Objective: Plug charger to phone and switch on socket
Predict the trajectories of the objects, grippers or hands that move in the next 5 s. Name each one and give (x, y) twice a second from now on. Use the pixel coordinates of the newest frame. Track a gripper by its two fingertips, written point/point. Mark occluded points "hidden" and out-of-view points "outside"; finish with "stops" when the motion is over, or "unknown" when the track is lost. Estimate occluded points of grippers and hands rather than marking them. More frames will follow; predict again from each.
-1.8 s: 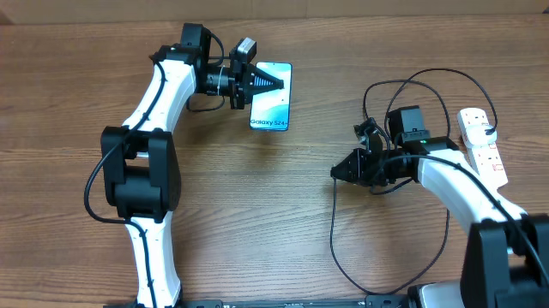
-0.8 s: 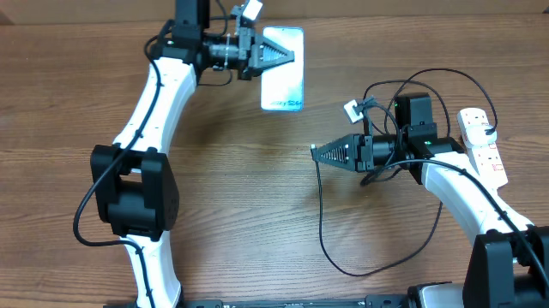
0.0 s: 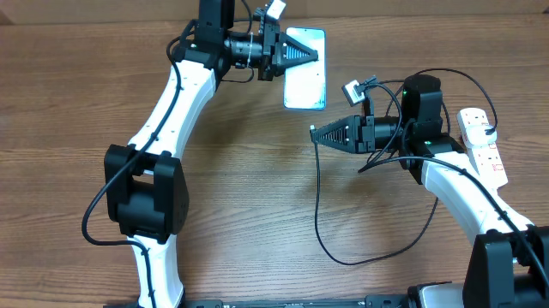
Galaxy smartphone: (305, 68) (318, 75) (318, 74) (317, 72) (317, 68) (317, 66) (317, 66) (318, 65) stops
black charger cable plug: (313, 133) (313, 132) (313, 129) (313, 127) (313, 124) (314, 121) (320, 118) stops
robot's left gripper: (315, 57)/(315, 57) (327, 63)/(327, 63) (326, 62)/(326, 62) (326, 61)/(326, 61) (327, 56)/(327, 56) (326, 54)/(326, 54) (326, 54)/(326, 54) (325, 53)/(326, 53) (328, 55)/(329, 54) stops
robot's right gripper: (314, 137)/(314, 137) (314, 135)/(314, 135) (314, 133)/(314, 133) (314, 129)/(314, 129) (314, 127)/(314, 127) (317, 124)/(317, 124) stops

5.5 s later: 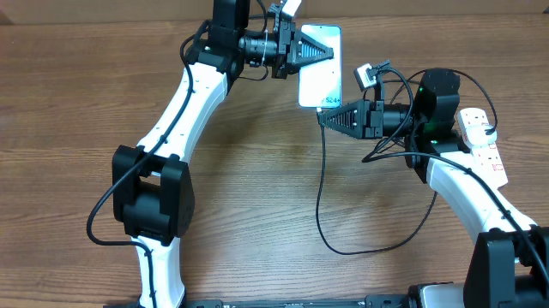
Galaxy smartphone: (320, 66) (318, 65) (315, 63) (312, 63) (305, 60) stops
black charger cable plug: (320, 116) (318, 115) (311, 112) (306, 110) stops
robot's left gripper: (329, 56)/(329, 56) (327, 54)/(327, 54) (322, 53)/(322, 53) (318, 52)/(318, 52) (311, 49)/(311, 49) stops
robot's right gripper: (321, 119)/(321, 119) (321, 116)/(321, 116) (307, 113)/(307, 113) (307, 112)/(307, 112) (306, 117)/(306, 117) (307, 115)/(307, 115) (307, 115)/(307, 115) (307, 115)/(307, 115) (307, 116)/(307, 116) (308, 112)/(308, 112) (309, 111)/(309, 111)

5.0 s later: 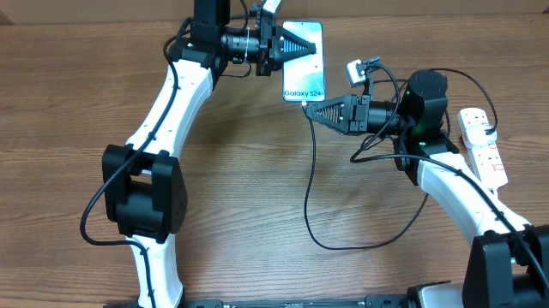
Galaxy smartphone: (304, 62) (298, 58) (292, 55) (291, 54) (293, 54) (292, 72) (283, 84) (281, 85) (281, 85) (282, 84) (286, 78)
black charger cable plug: (306, 110) (300, 106) (292, 103) (287, 101) (292, 100) (313, 133) (354, 168) (364, 172) (363, 172) (360, 172) (357, 172)
robot's left gripper: (312, 51)/(312, 51) (307, 47)/(307, 47) (303, 45)/(303, 45) (303, 44)/(303, 44) (303, 44)/(303, 44) (296, 64)/(296, 64) (284, 76)/(284, 76) (284, 76)/(284, 76) (283, 77)/(283, 77) (284, 77)/(284, 77) (292, 68)/(292, 68)
robot's right gripper: (309, 111)/(309, 111) (302, 107)/(302, 107) (293, 102)/(293, 102) (291, 101)/(291, 101) (296, 99)/(296, 99) (311, 135)/(311, 135) (364, 165)/(364, 165) (363, 172)/(373, 174) (365, 175)/(371, 176) (362, 176)/(366, 177) (359, 178)/(359, 178)

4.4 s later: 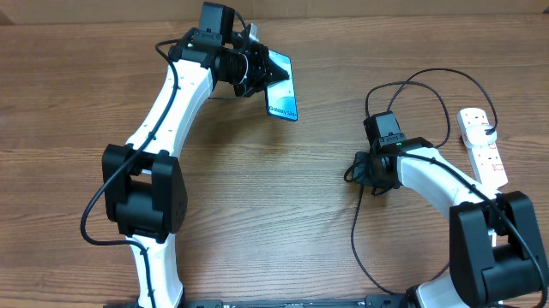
Galaxy smartphone: (281, 85) (285, 79) (286, 71) (286, 62) (302, 58) (316, 55) stops
black charger cable plug: (361, 172) (358, 172) (340, 163) (322, 150) (318, 131) (314, 123) (314, 116) (314, 111) (315, 106) stops
robot's left gripper: (283, 77)/(283, 77) (291, 71)/(291, 71) (295, 60)/(295, 60) (297, 51)/(297, 51) (311, 47)/(311, 47) (328, 43)/(328, 42) stops
robot's right gripper: (362, 177)/(366, 177) (361, 177)/(361, 177) (342, 163)/(342, 163) (320, 154)/(320, 154) (319, 134)/(319, 134) (315, 127)/(315, 127) (314, 121)/(314, 121) (314, 115)/(314, 115) stops

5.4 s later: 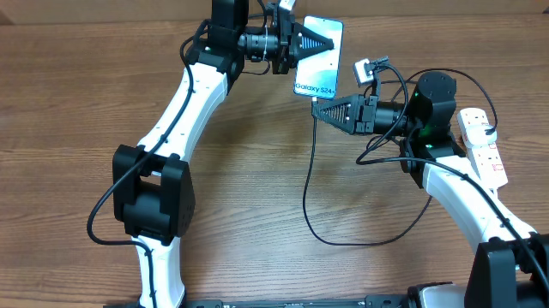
robot's left gripper: (329, 46)/(329, 46) (329, 46)/(329, 46) (329, 46)/(329, 46) (330, 47)/(330, 47) (330, 47)/(330, 46) (330, 47)/(330, 47) (331, 48)/(331, 48) (332, 48)/(332, 48) (331, 50)/(332, 50) (328, 63)/(329, 63) (330, 66)/(330, 66)

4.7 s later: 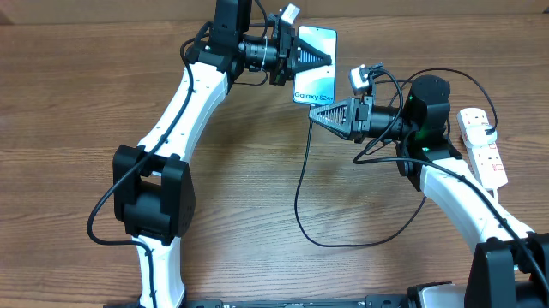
Galaxy smartphone: (315, 66) (318, 68) (337, 86) (331, 89) (329, 88) (327, 88) (324, 88) (323, 87) (320, 90) stops
black charger cable plug: (311, 110) (313, 115) (328, 134) (325, 136) (323, 135) (320, 135) (317, 135) (315, 136) (313, 138) stops
robot's left gripper: (329, 64)/(329, 64) (333, 71)/(333, 71) (352, 85)/(352, 85) (343, 91)/(343, 91) (341, 90)/(341, 90) (338, 90)/(338, 90) (336, 88)/(336, 88) (335, 88)/(335, 88) (333, 96)/(333, 96) stops
robot's right gripper: (312, 113)/(312, 113) (314, 102)/(315, 107) (317, 103)/(321, 113) (338, 114)/(335, 119) (319, 136)/(319, 140) (315, 140)/(315, 141) (314, 139)/(314, 140) (314, 139)/(314, 140) (312, 144)/(312, 144) stops

